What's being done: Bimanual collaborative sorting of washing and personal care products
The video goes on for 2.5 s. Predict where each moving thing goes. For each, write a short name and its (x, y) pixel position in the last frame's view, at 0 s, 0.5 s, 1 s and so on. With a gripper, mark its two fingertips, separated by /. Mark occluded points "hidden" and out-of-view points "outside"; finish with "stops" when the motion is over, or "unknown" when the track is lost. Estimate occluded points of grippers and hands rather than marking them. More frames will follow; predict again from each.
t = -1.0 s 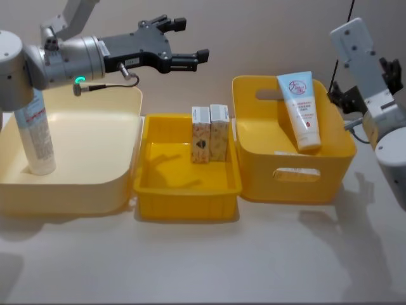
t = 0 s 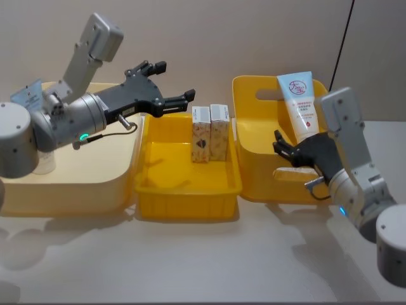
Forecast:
robot's left gripper: (163, 67)/(191, 95) (149, 88)/(180, 114) (134, 107)/(168, 132) (117, 124)/(154, 147) (98, 139)/(139, 161) (94, 142)/(136, 163)
robot's right gripper: (279, 133)/(321, 115) (262, 155)/(304, 139) (259, 167)/(300, 155) stops

